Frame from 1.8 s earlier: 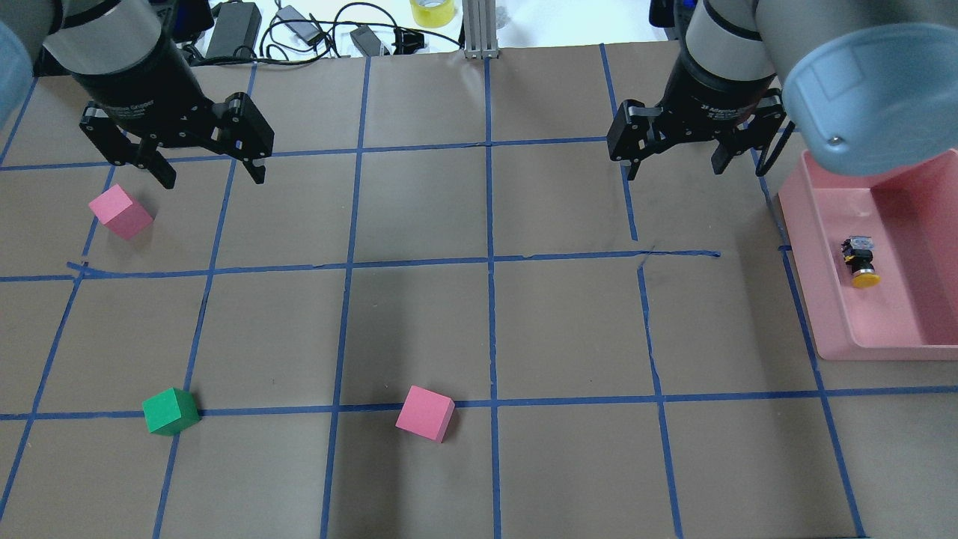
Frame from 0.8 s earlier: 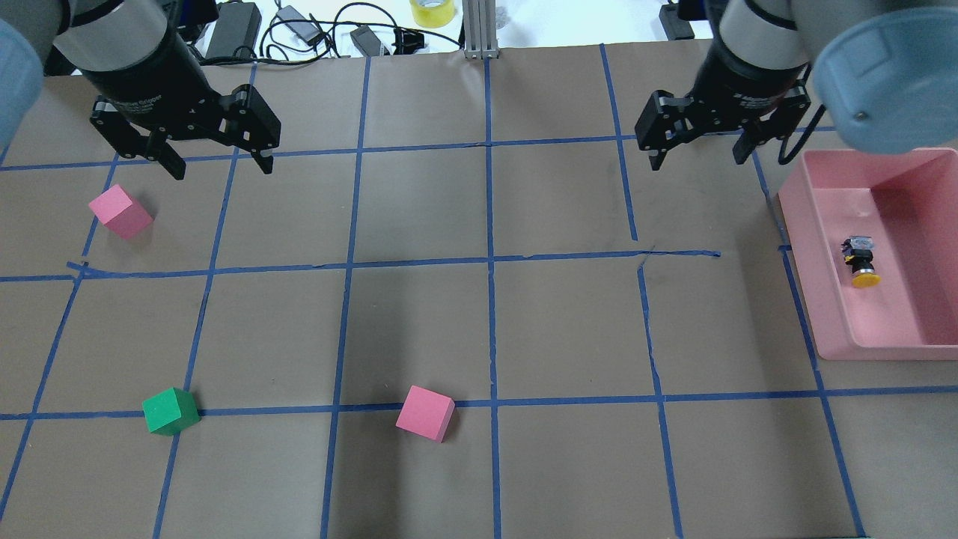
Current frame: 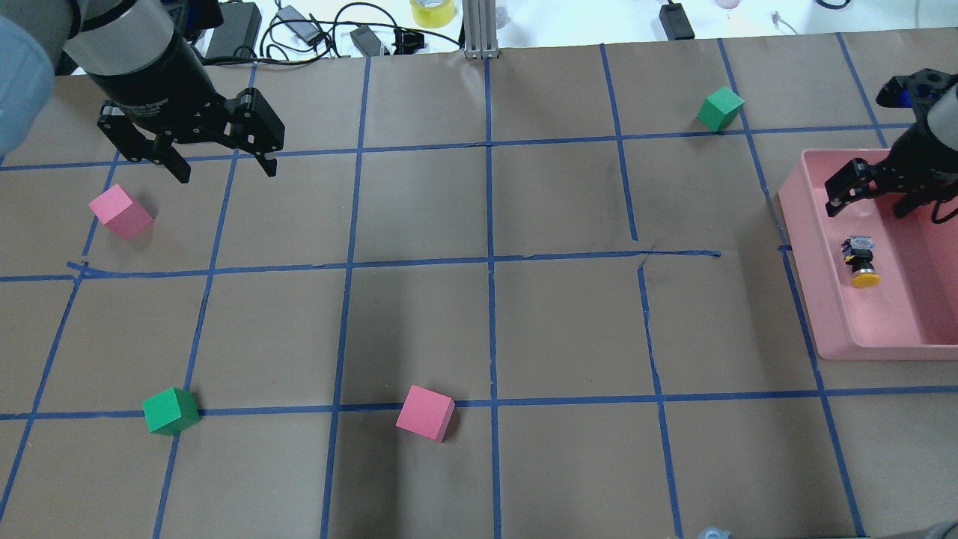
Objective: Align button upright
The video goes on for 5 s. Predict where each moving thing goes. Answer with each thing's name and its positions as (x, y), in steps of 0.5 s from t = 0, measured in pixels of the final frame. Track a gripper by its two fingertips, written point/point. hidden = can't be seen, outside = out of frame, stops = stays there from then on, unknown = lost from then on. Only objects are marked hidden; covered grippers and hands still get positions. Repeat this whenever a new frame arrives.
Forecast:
yellow-capped black push button: (861, 260) (861, 260) (861, 260) (862, 260) (865, 260) (883, 221) (802, 176) (647, 166) (509, 212) (476, 247) (478, 264)
robot's left gripper: (191, 177)/(271, 170) (194, 190)/(273, 184) (195, 194)/(274, 189) (197, 202)/(275, 198) (196, 203)/(274, 199) (195, 204)/(273, 200) (191, 203)/(270, 201) (175, 198)/(254, 195) (137, 198)/(217, 189) stops
robot's right gripper: (839, 209)/(901, 211) (856, 230)/(916, 235) (843, 249)/(901, 254) (846, 257)/(903, 260) (854, 260)/(885, 262) (873, 231)/(896, 231) (847, 162)/(870, 159) (635, 168)/(657, 163) (477, 228)/(495, 220) (468, 256)/(487, 250) (473, 275)/(493, 269)

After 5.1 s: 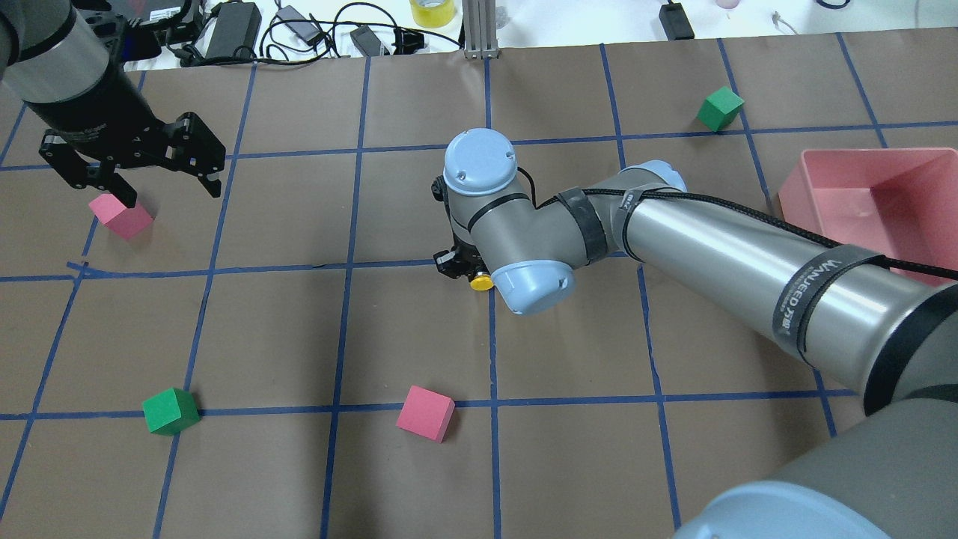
robot's left gripper: (136, 201)/(214, 191) (134, 199)/(213, 189) (126, 205)/(207, 197) (162, 212)/(237, 207) (270, 223)/(336, 217) (338, 238)/(397, 231) (402, 244)/(457, 240) (432, 268)/(484, 266) (446, 284)/(496, 279) stops
robot's right gripper: (473, 278)/(495, 271) (480, 239)/(534, 222) (590, 162)/(664, 143) (620, 132)/(700, 113) (627, 135)/(707, 118) (638, 129)/(721, 117) (680, 118)/(766, 110) (683, 121)/(769, 114) stops

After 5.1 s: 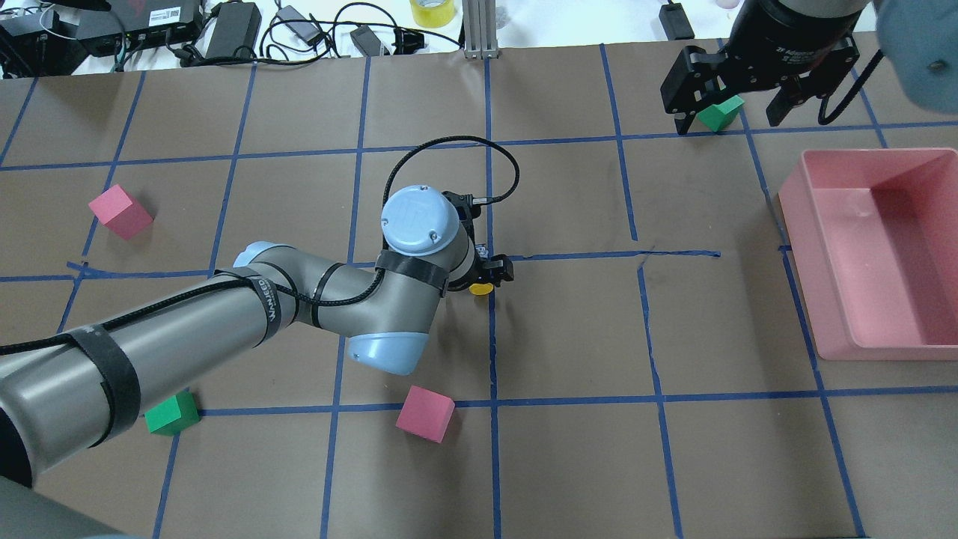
yellow-capped black push button: (479, 269) (479, 269) (481, 269) (486, 266) (494, 258) (499, 252) (498, 258) (495, 266) (492, 271) stops
robot's left gripper: (443, 285)/(494, 279) (448, 277)/(497, 272) (459, 282)/(496, 277) (480, 274)/(497, 270) (491, 266)/(505, 254) (499, 262)/(506, 244) (502, 269)/(506, 250) (494, 275)/(497, 257) (497, 273)/(500, 254) (484, 280)/(490, 235) (448, 253)/(457, 203)

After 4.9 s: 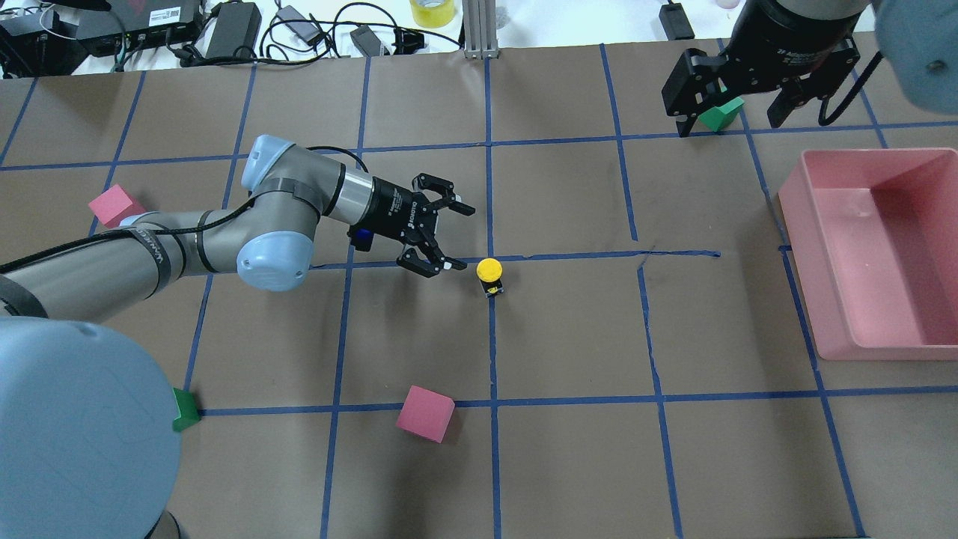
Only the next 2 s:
robot's left gripper: (465, 264)/(472, 214) (392, 222)/(410, 171) (259, 179)/(314, 143) (206, 150)/(279, 123) (198, 165)/(276, 149)

